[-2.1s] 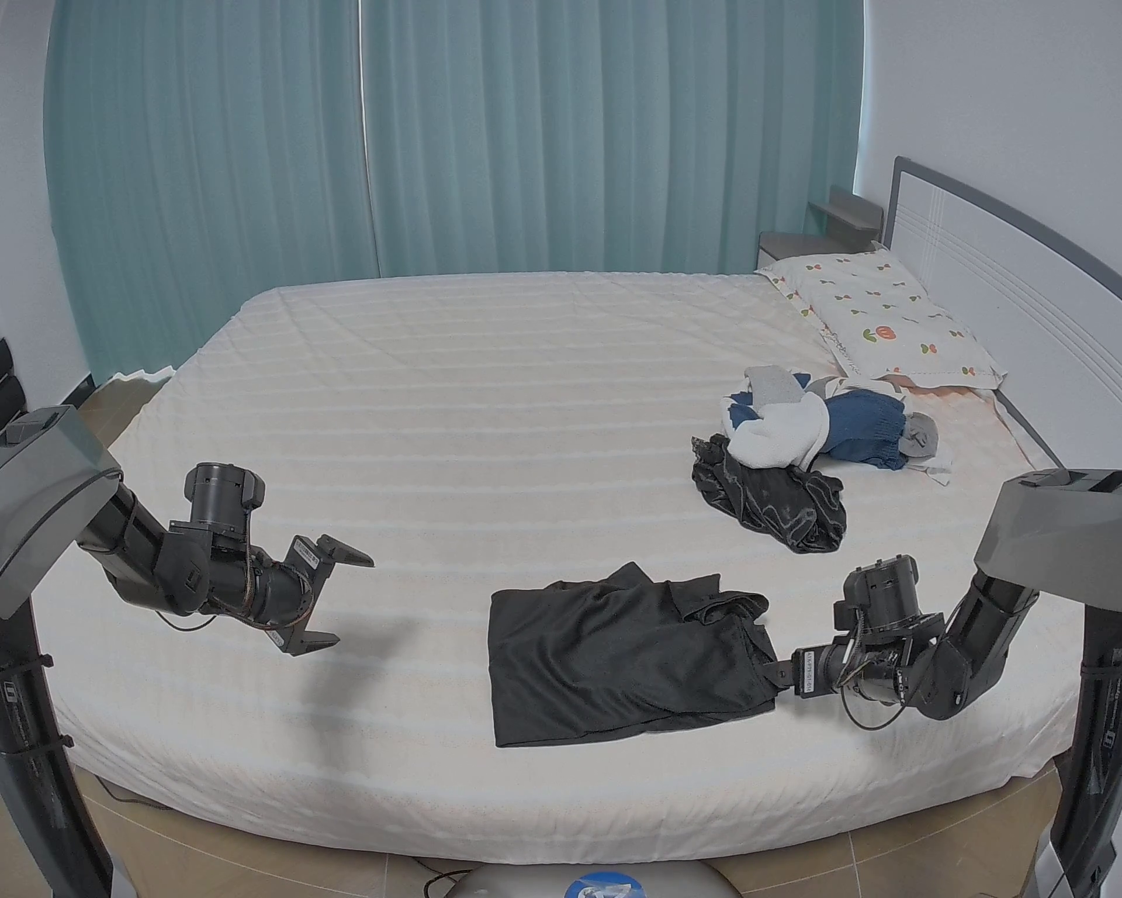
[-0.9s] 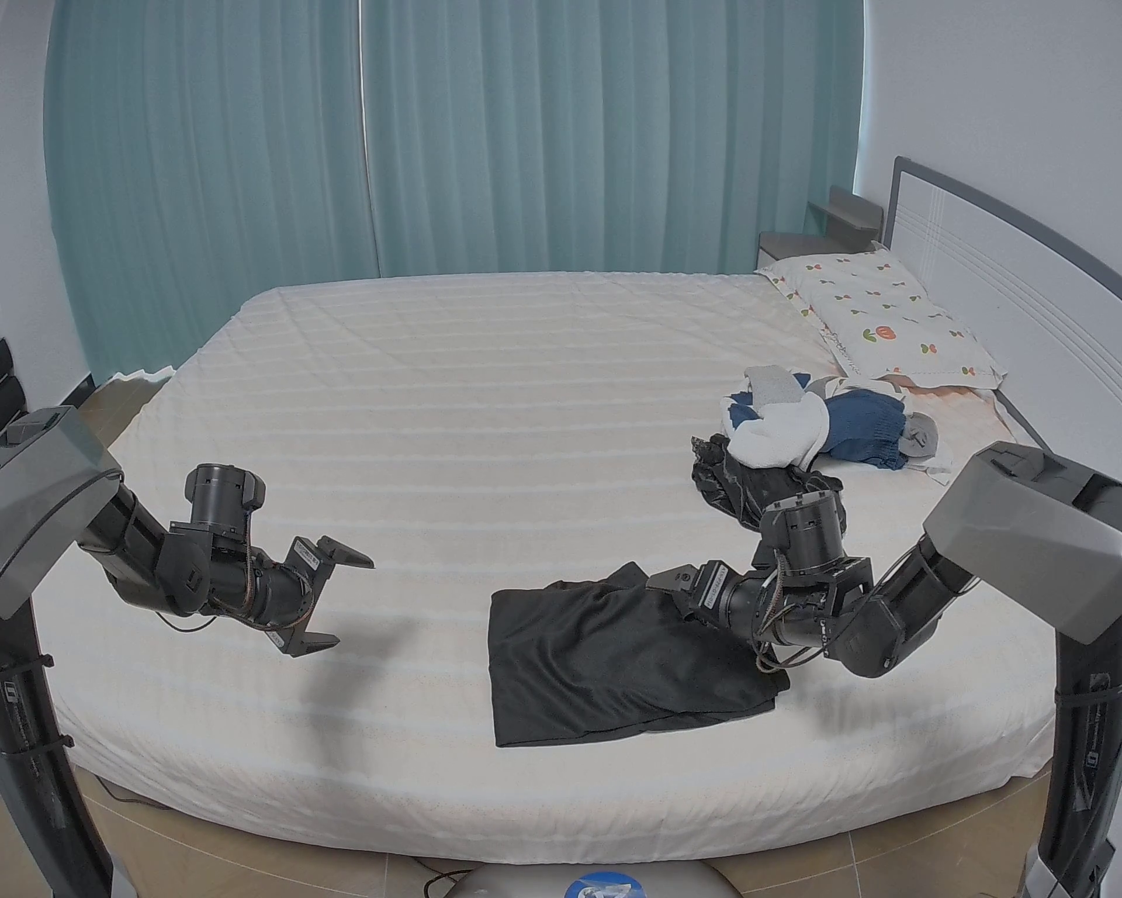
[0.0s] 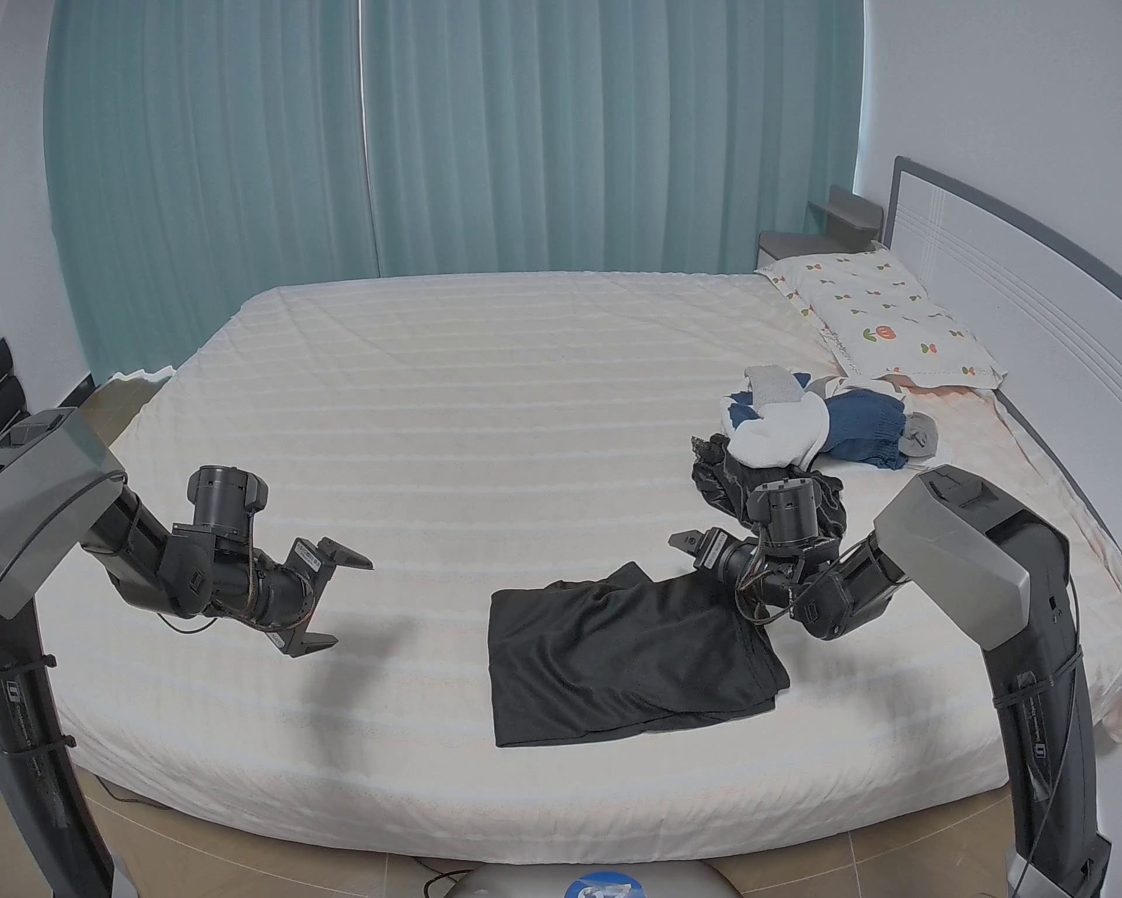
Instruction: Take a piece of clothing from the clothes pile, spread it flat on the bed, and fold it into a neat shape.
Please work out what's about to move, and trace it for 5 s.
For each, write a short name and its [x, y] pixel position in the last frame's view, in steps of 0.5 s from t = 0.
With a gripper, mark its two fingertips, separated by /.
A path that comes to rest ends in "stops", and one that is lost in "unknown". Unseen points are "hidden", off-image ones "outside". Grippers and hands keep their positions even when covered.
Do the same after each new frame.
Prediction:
black trousers: [629, 658] [631, 656] [631, 656] [633, 672] stops
robot's right gripper: [676, 533]/[729, 566] [704, 525]/[752, 563] [723, 535]/[770, 573] [725, 541]/[774, 573] [690, 554]/[743, 577] [692, 561]/[745, 582] [730, 571]/[733, 572] [746, 567]/[749, 568] [732, 551]/[778, 575] [732, 581]/[778, 605] [724, 645]/[770, 656]

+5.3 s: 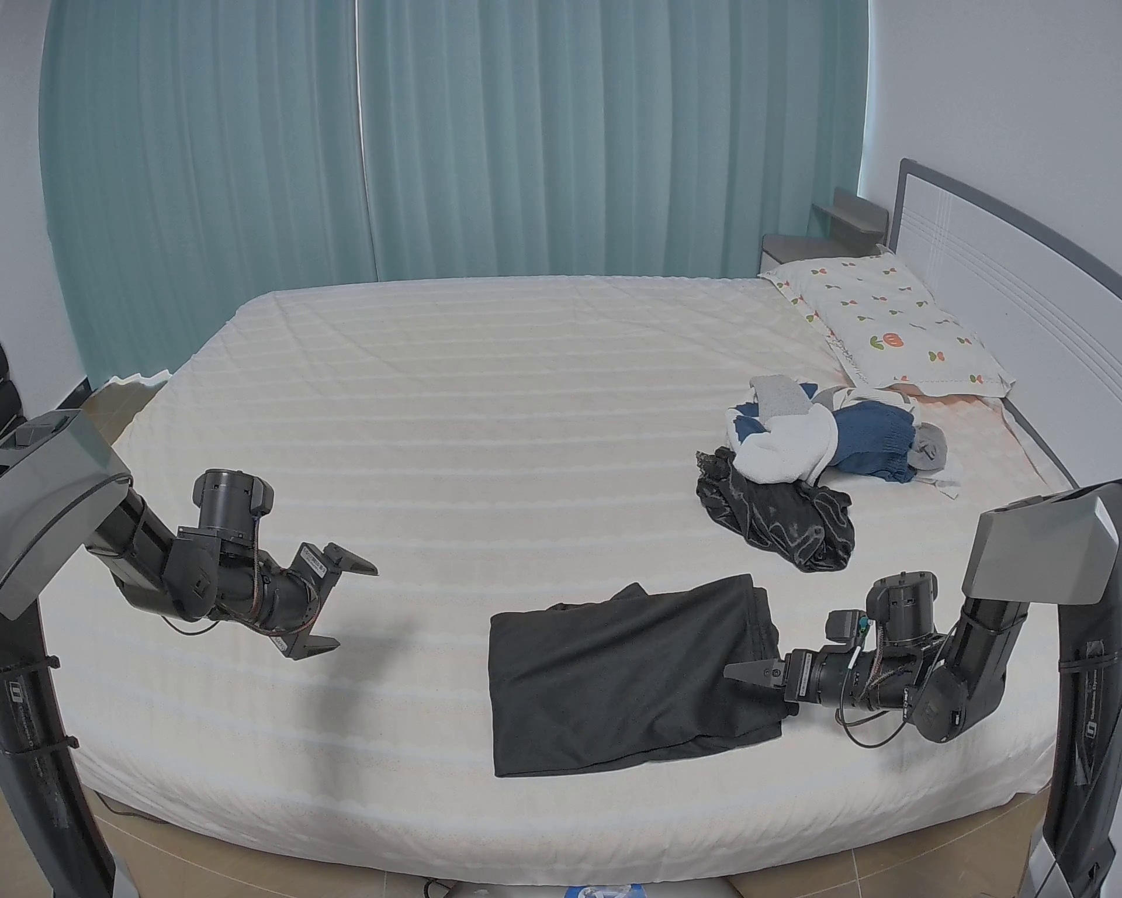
black trousers: [636, 677] [636, 677] [636, 678] [637, 680] [639, 681] [639, 681] [637, 676] [636, 663] [635, 651] [573, 651] [535, 652]
robot's left gripper: [339, 640]/[375, 571] [339, 640]/[375, 571] [339, 640]/[375, 571] [339, 640]/[375, 571] [339, 640]/[375, 571] [339, 640]/[375, 571] [339, 640]/[376, 572] [339, 644]/[377, 576] [343, 640]/[382, 573] [377, 644]/[420, 579] [377, 643]/[438, 605]
robot's right gripper: [729, 663]/[776, 671] [739, 679]/[773, 683] [771, 681]/[773, 682] [789, 696]/[792, 696] [794, 705]/[797, 705] [779, 710]/[811, 712] [802, 678]/[843, 695] [824, 661]/[858, 694] [833, 642]/[861, 682] stops

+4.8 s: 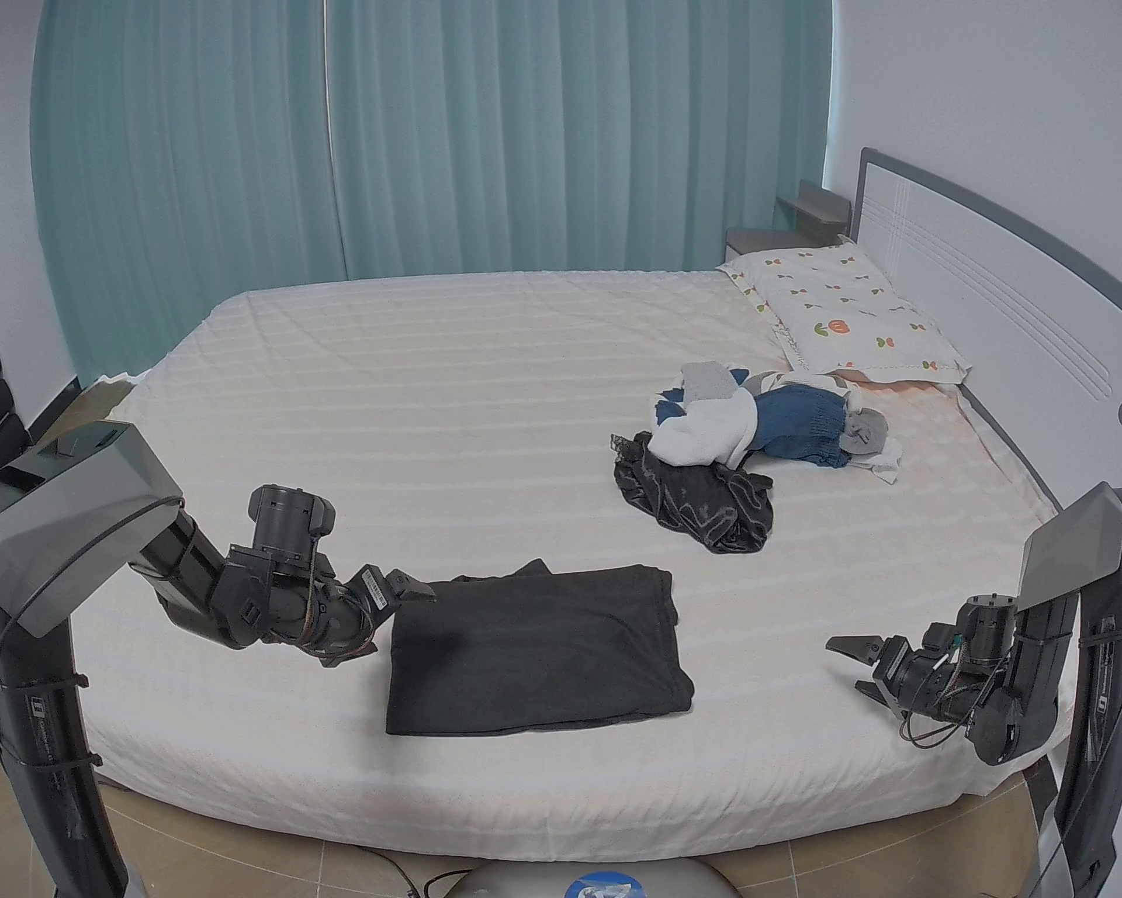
black trousers: [536, 651] [533, 654] [529, 658] [528, 658] [528, 658] [531, 658] [544, 659] [545, 667] [544, 671] [546, 676] [550, 682]
robot's left gripper: [376, 646]/[431, 595] [372, 644]/[434, 609] [379, 652]/[440, 619] [395, 646]/[441, 621] [410, 639]/[415, 637] [408, 643]/[412, 640] [407, 644]/[411, 642] [403, 645]/[408, 643] [402, 648]/[406, 646] [401, 649]/[405, 646] [370, 662]/[429, 623]

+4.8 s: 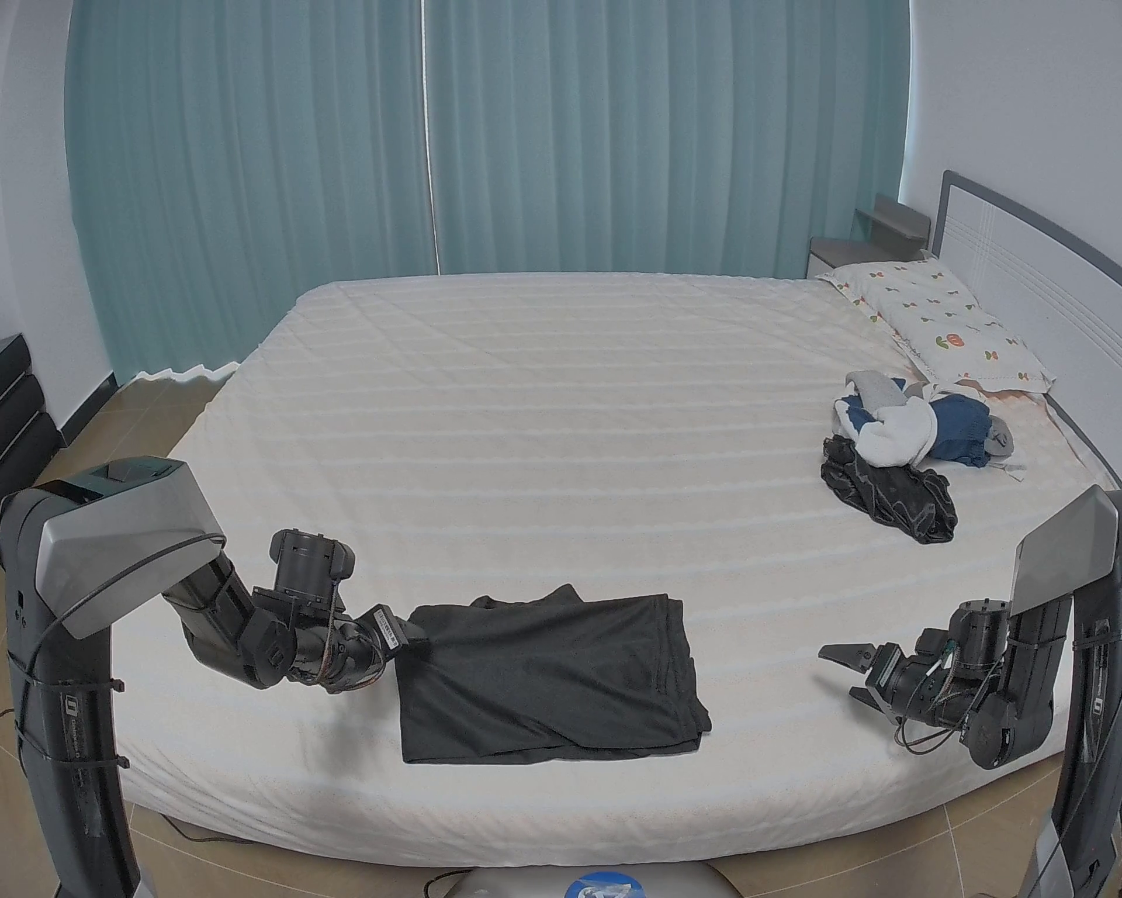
black trousers: [550, 681] [550, 684] [556, 683] [575, 689] [575, 689] [576, 689] [577, 689] [577, 689] [580, 710] stops
robot's left gripper: [382, 664]/[424, 637] [368, 647]/[425, 604] [361, 644]/[416, 600] stops
robot's right gripper: [827, 645]/[855, 684] [813, 651]/[846, 688] [811, 650]/[844, 687] [749, 647]/[792, 676] [686, 680]/[738, 688] [673, 711]/[716, 709] [717, 727]/[720, 726] [704, 722]/[757, 716] [691, 643]/[744, 654] [650, 602]/[704, 616] [649, 611]/[703, 625]

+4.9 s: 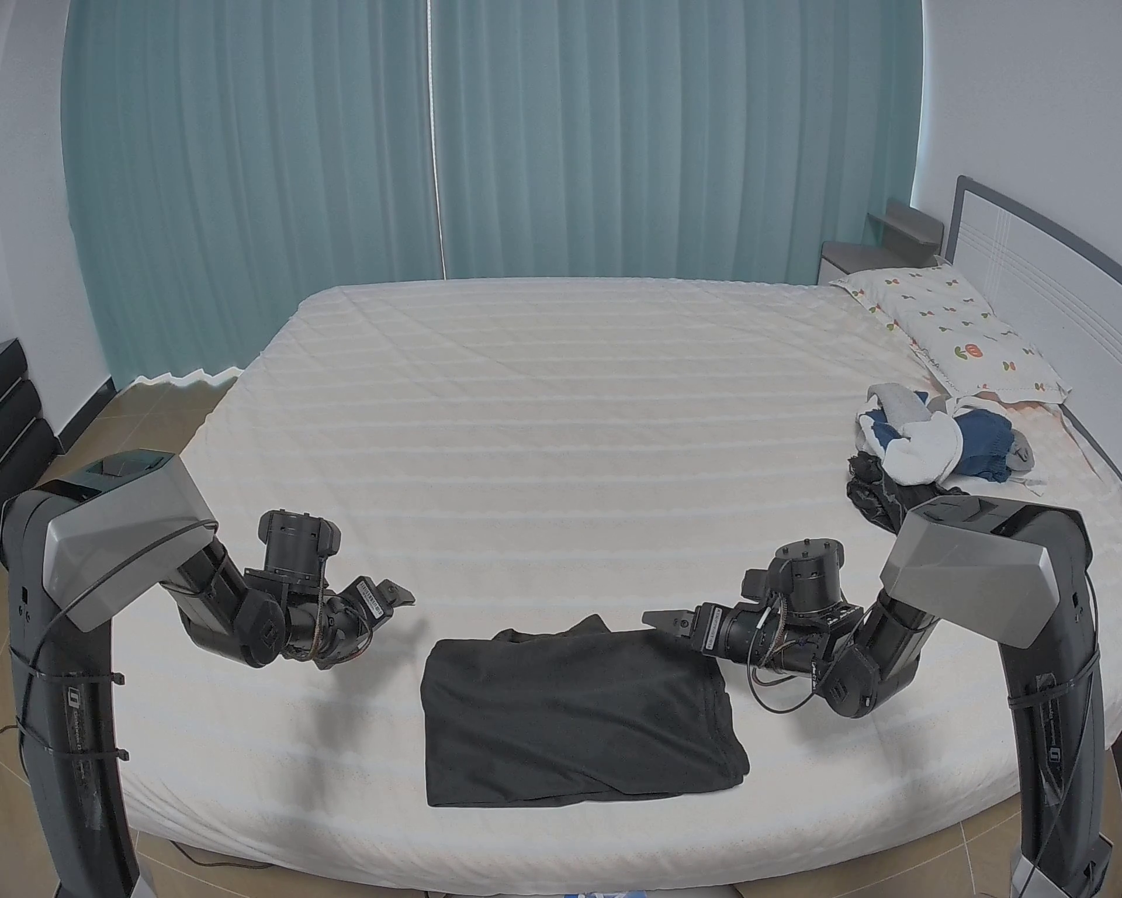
robot's left gripper: [358, 644]/[412, 599] [359, 645]/[413, 600] [359, 646]/[413, 601] [358, 644]/[413, 600] [366, 633]/[421, 588] [432, 635]/[494, 597] [438, 638]/[498, 603] [452, 614]/[456, 612] [441, 615]/[444, 613] [438, 638]/[497, 602] [464, 632]/[469, 630]
robot's right gripper: [648, 609]/[702, 623] [650, 616]/[703, 630] [686, 621]/[690, 622] [699, 605]/[702, 606] [703, 605]/[706, 606] [700, 608]/[705, 610] [681, 597]/[734, 620] stops

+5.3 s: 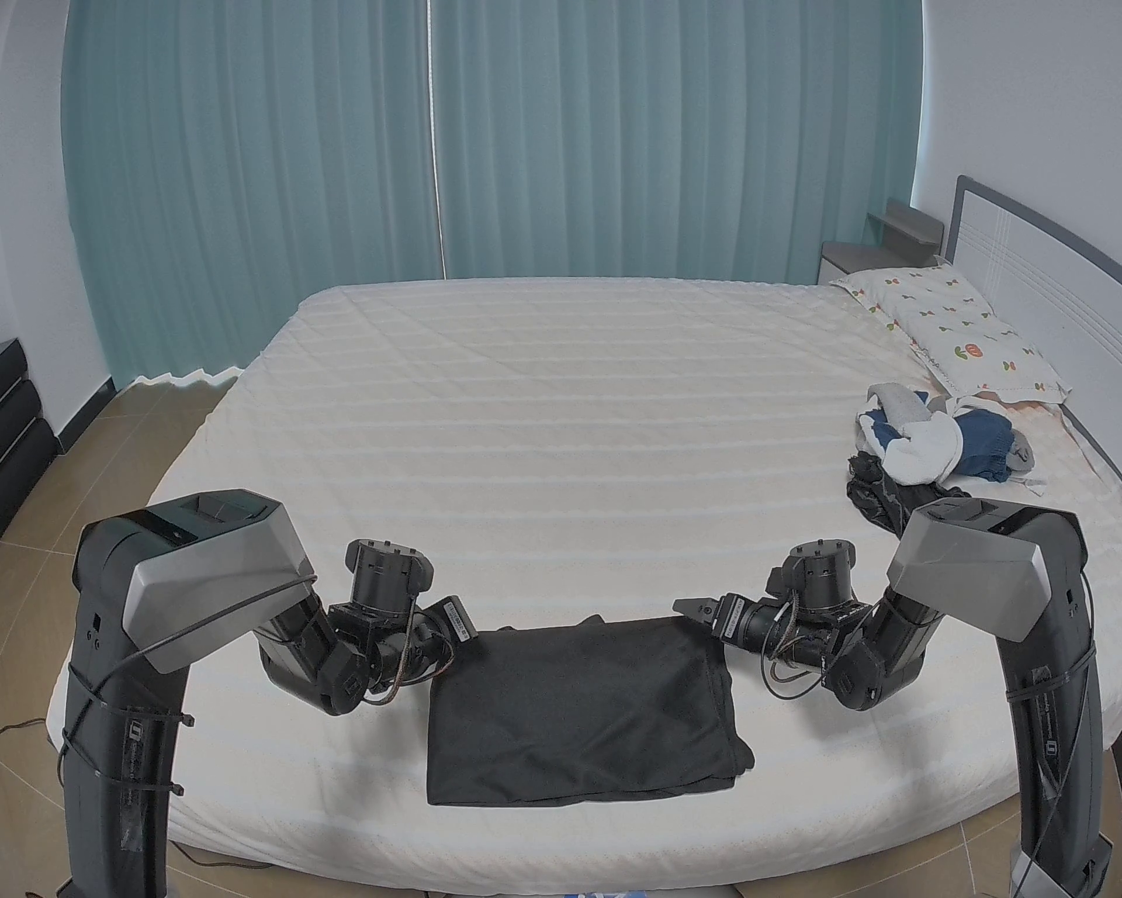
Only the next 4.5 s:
robot's left gripper: [457, 626]/[462, 624] [453, 624]/[458, 622] [434, 636]/[477, 612] [393, 626]/[445, 579] [336, 580]/[389, 526] [234, 548]/[289, 496] [99, 558]/[158, 528] outside/[42, 656] outside/[69, 734] [56, 750]/[135, 793]
robot's right gripper: [679, 598]/[731, 620] [680, 597]/[732, 620] [682, 595]/[735, 618] [746, 569]/[796, 598] [857, 563]/[905, 593] [964, 578]/[1006, 588] [1013, 723]/[1063, 688] [1055, 761]/[1121, 695] [1050, 760]/[1112, 715] [1056, 754]/[1116, 715]

